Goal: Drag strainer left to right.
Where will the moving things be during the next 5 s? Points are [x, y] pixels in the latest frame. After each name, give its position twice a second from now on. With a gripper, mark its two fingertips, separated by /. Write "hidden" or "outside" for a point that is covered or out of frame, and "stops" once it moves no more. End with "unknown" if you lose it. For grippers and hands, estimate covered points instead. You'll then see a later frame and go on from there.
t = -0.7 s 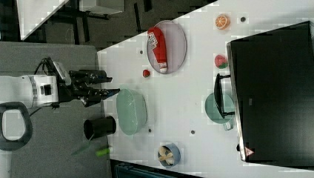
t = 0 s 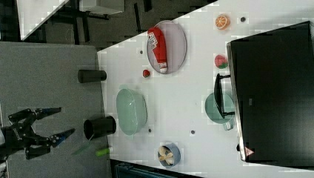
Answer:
green oval strainer: [132, 112] [132, 112] [132, 112] [132, 112] [133, 113] [135, 112] [139, 109] [148, 108] [158, 108] [168, 106] [178, 104]
black robot gripper: [62, 109]/[75, 130] [87, 113]/[97, 131] [107, 110]/[113, 126] [120, 105]/[123, 122] [131, 107]/[134, 123] [139, 104]/[141, 121] [143, 97]/[144, 116] [154, 96]/[155, 116] [165, 96]/[166, 116] [176, 94]/[177, 114] [187, 90]/[188, 112]

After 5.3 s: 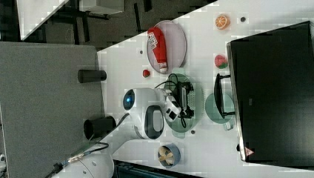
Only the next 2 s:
black robot gripper: [193, 89]/[194, 111] [194, 89]/[197, 109] [163, 91]/[167, 113] [120, 93]/[124, 119] [98, 94]/[101, 122]

